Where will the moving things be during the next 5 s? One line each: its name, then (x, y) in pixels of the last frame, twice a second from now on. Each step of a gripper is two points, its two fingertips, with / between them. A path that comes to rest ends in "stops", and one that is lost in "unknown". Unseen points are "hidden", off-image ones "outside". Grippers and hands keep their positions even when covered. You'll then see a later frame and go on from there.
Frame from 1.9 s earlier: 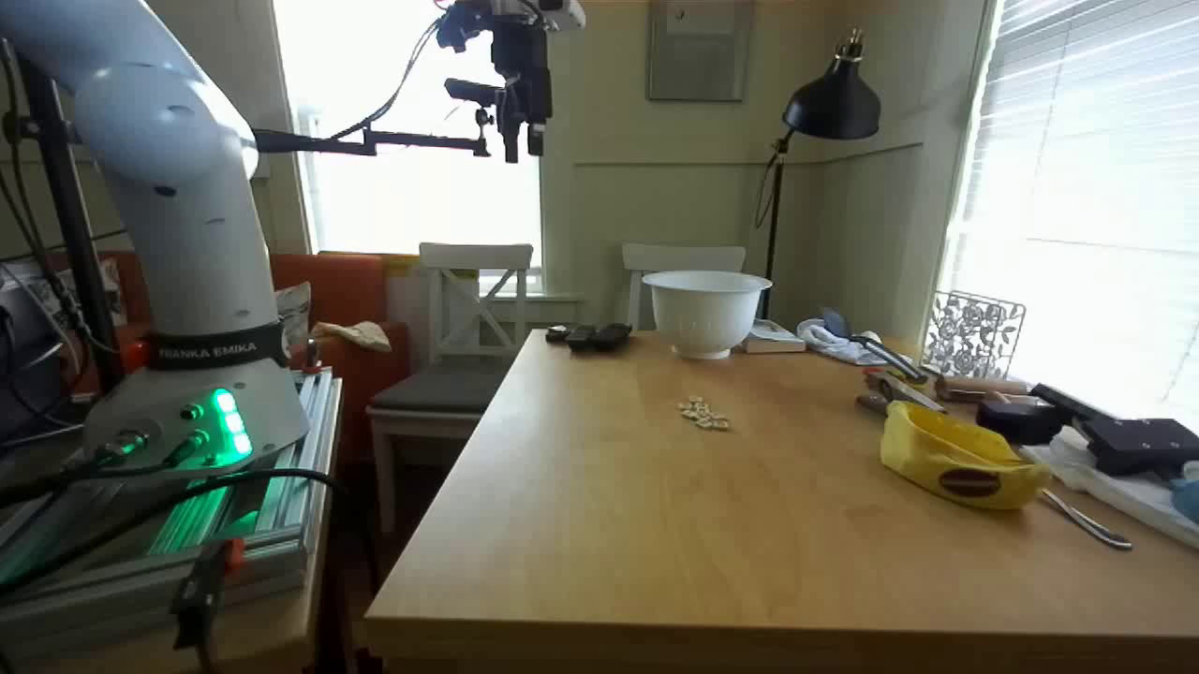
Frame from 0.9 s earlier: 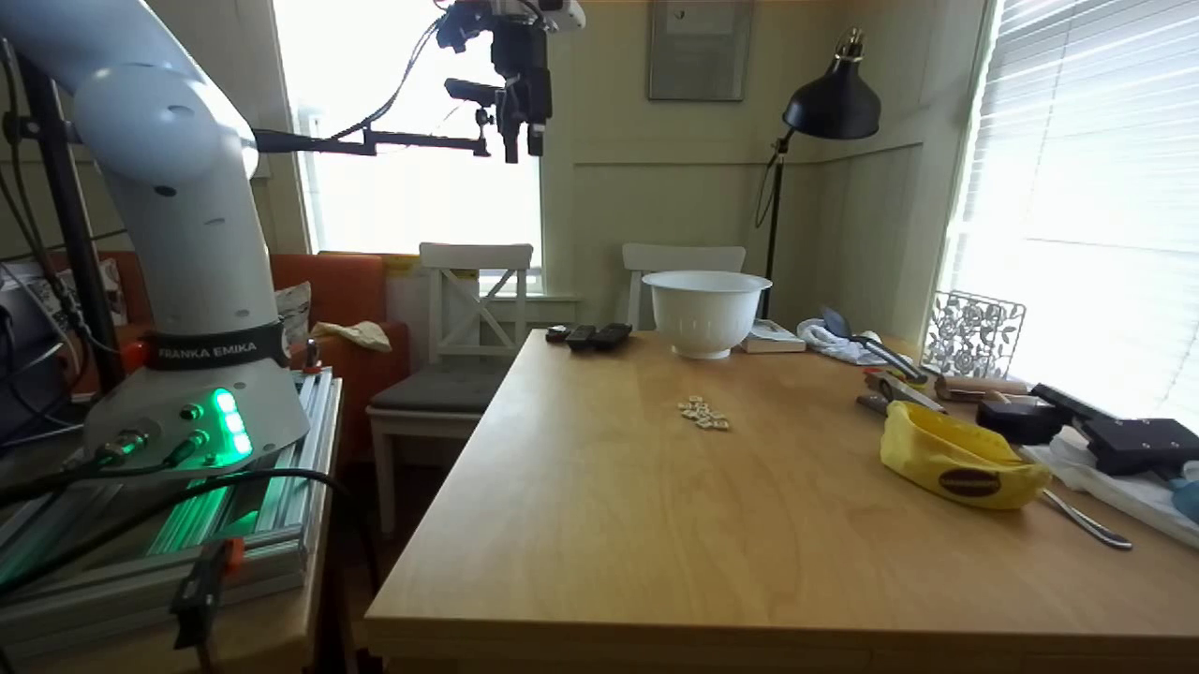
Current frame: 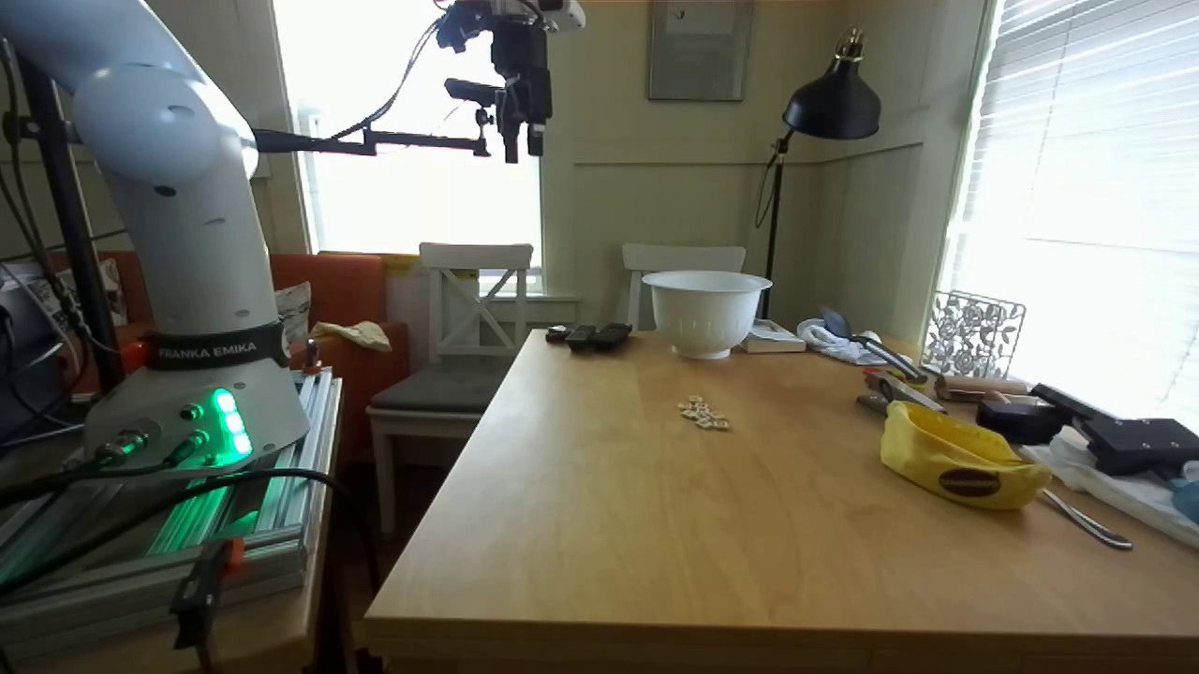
gripper: (539, 155)/(518, 162) (539, 155)/(518, 162) (540, 168)/(522, 173) (540, 168)/(522, 173) (540, 168)/(522, 173) (550, 193)/(538, 192) (608, 231)/(594, 224) (656, 266)/(631, 258) (666, 273)/(640, 264) (669, 294)/(645, 281) (679, 332)/(654, 316)

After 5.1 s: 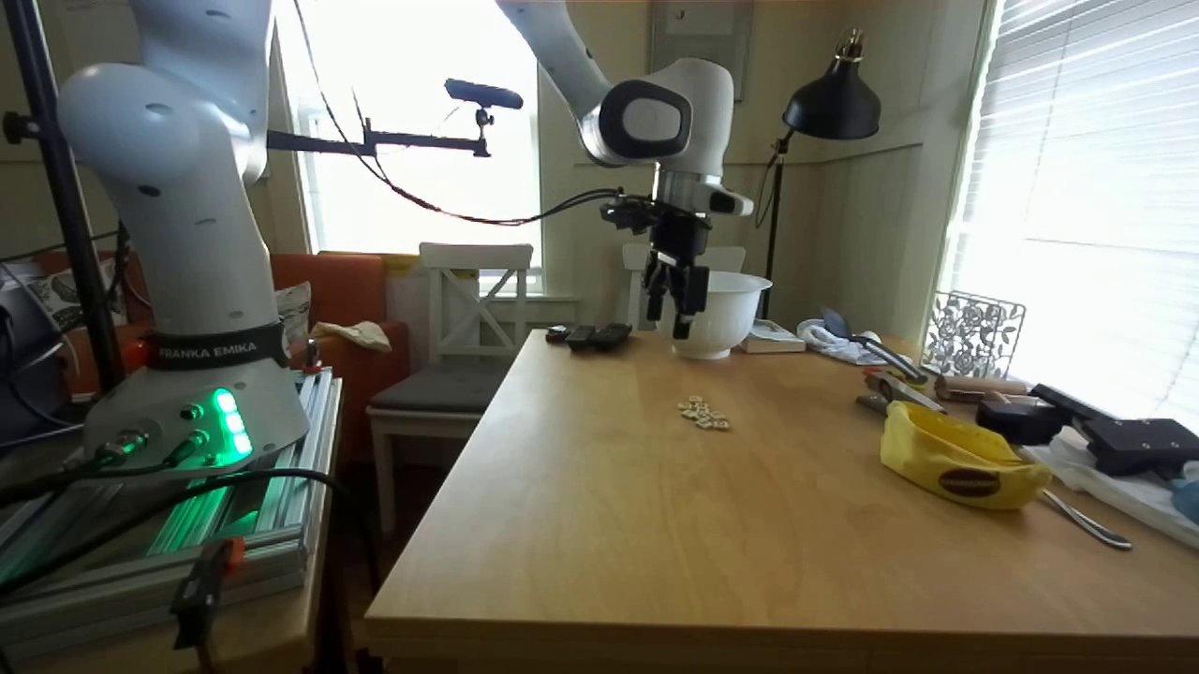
gripper: (681, 337)/(656, 321) (684, 345)/(659, 328) (683, 347)/(660, 332) (683, 367)/(664, 352) (682, 385)/(673, 378) (691, 393)/(691, 392) (697, 392)/(697, 392) (691, 392)/(691, 392) (685, 396)/(685, 396) stops

